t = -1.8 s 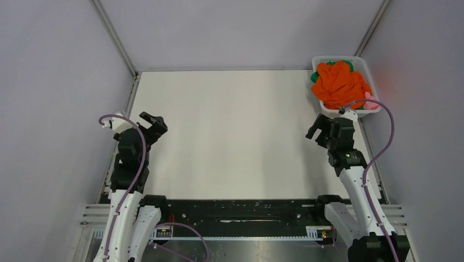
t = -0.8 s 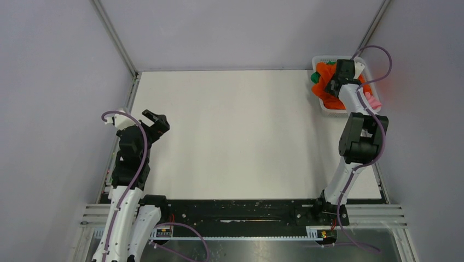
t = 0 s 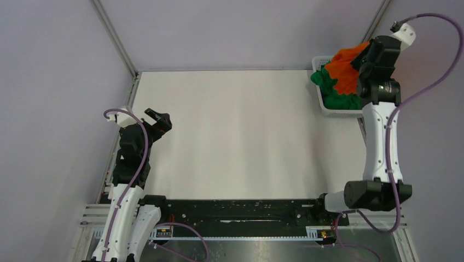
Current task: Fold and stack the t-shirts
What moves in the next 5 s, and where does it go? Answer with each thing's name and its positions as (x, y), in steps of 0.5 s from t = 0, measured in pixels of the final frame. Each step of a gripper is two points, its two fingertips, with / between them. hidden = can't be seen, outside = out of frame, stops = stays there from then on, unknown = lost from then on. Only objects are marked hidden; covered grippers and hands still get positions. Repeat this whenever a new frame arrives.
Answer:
orange t-shirt: (351, 69) (273, 103) (276, 135) (277, 147) (277, 147) (276, 148) (274, 148) (258, 132) (253, 146) (240, 151) (231, 150)
robot's left gripper: (150, 126)/(167, 114) (163, 129)/(178, 118) (169, 144)/(182, 131) (200, 151)/(216, 141) (230, 136)/(245, 131) (241, 140)/(242, 140) (235, 139)/(235, 139) (205, 117)/(206, 117) (159, 123)/(159, 123) (142, 118)/(143, 118) (178, 111)/(183, 108)
robot's right gripper: (361, 55)/(361, 55) (280, 67)/(280, 67) (291, 131)/(313, 133) (281, 135)/(302, 136) (266, 139)/(284, 134) (266, 141)/(276, 129) (280, 131)/(280, 131) (320, 114)/(320, 114) (352, 116)/(352, 116) (350, 124)/(350, 124) (298, 139)/(309, 141)

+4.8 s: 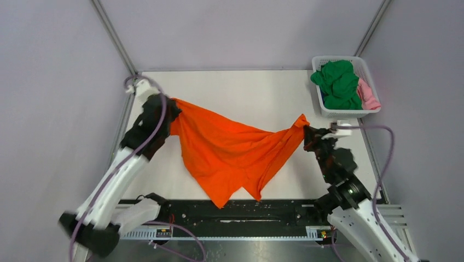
orange t-shirt: (231, 151) (230, 148) (228, 145) (228, 145) (228, 145) (228, 145) (227, 144) (225, 145) (220, 147) stops
robot's left gripper: (172, 102)/(173, 101) (184, 109)/(203, 100) (198, 168)/(219, 166) (206, 193)/(225, 195) (210, 188)/(223, 188) (215, 182)/(215, 182) (205, 176)/(206, 176) (187, 168)/(188, 168) (175, 168)/(175, 167) (174, 167)/(175, 166) (170, 152)/(171, 152)
robot's right gripper: (305, 125)/(305, 125) (298, 135)/(318, 143) (287, 143)/(306, 150) (287, 144)/(306, 151) (288, 144)/(306, 151) (289, 144)/(308, 152) (281, 142)/(299, 149) (273, 143)/(289, 150) (274, 148)/(289, 156) (281, 151)/(290, 157) (287, 146)/(287, 146)

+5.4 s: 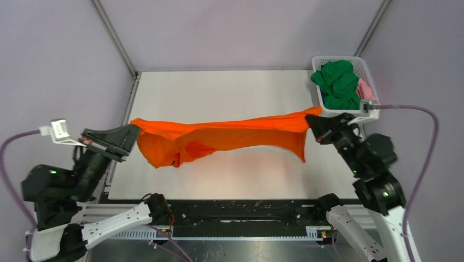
orange t-shirt: (218, 137) (222, 157) (242, 165) (240, 158) (237, 151) (236, 151) (232, 151) (247, 139) stops
robot's left gripper: (142, 121)/(142, 121) (121, 102)/(121, 103) (172, 83)/(174, 82) (189, 79)/(208, 77) (189, 117)/(209, 112) (188, 157)/(207, 149) (183, 157)/(201, 148) (194, 135)/(212, 127) (186, 169)/(201, 159) (204, 159)/(205, 159) (178, 159)/(180, 158)
robot's right gripper: (307, 114)/(307, 114) (352, 124)/(352, 124) (321, 118)/(321, 118) (290, 112)/(308, 119) (276, 128)/(295, 133) (252, 152)/(269, 154) (245, 155)/(262, 158) (272, 137)/(289, 145) (244, 164)/(261, 163) (240, 167)/(256, 167) (241, 167)/(256, 167)

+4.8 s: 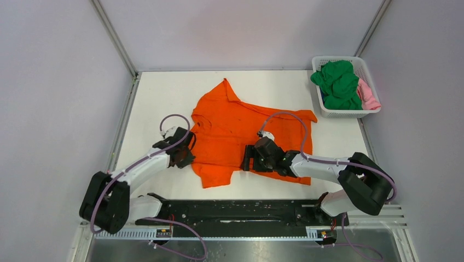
orange t-shirt: (248, 140) (248, 140) (248, 140) (248, 140) (243, 145) (236, 151) (233, 152) (232, 152) (235, 150) stops
robot's left gripper: (189, 161)/(190, 161) (168, 161)/(182, 154) (191, 173)/(206, 166) (214, 161)/(232, 156) (203, 171)/(221, 164) (181, 183)/(200, 174) (192, 145)/(211, 136) (188, 146)/(205, 136) (190, 143)/(206, 133) stops
robot's right gripper: (241, 166)/(257, 167) (244, 170)/(260, 169) (236, 182)/(251, 176) (251, 169)/(270, 167) (269, 168)/(288, 169) (271, 164)/(291, 164) (274, 152)/(295, 147) (279, 152)/(294, 140) (290, 150)/(305, 138) (306, 147)/(324, 140) (330, 143)/(351, 147)

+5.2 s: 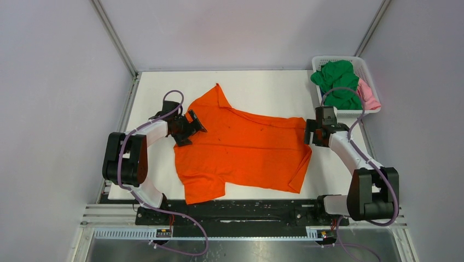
robot's right gripper: (309, 142)/(330, 144) (302, 143)/(321, 137) (332, 143)/(352, 147) (293, 141)/(314, 146) (265, 171)/(284, 173) (300, 170)/(320, 180) (302, 162)/(321, 171) (279, 126)/(296, 134) (281, 118)/(296, 128) (282, 96)/(295, 109) (282, 81)/(295, 92)

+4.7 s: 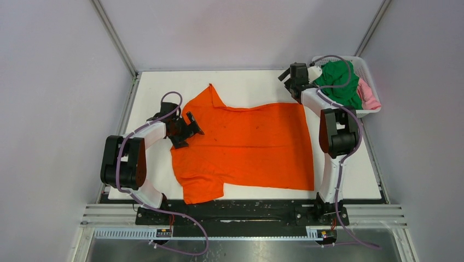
robot's left gripper: (188, 145)/(203, 134) (186, 146)/(201, 135) (185, 147)/(201, 136) (185, 148)/(201, 137) (187, 132)/(202, 120) (204, 114)/(213, 105) (210, 107)/(214, 103) (214, 102)/(215, 102) (225, 85)/(230, 78) (214, 89)/(231, 79) (192, 151)/(210, 142)
robot's right gripper: (284, 78)/(296, 91) (273, 96)/(289, 105) (233, 108)/(247, 116) (229, 85)/(243, 95) (249, 107)/(266, 111) (264, 136)/(282, 138) (267, 138)/(285, 140) (268, 139)/(287, 141) (270, 139)/(289, 141) (274, 134)/(293, 137) (276, 152)/(295, 157)

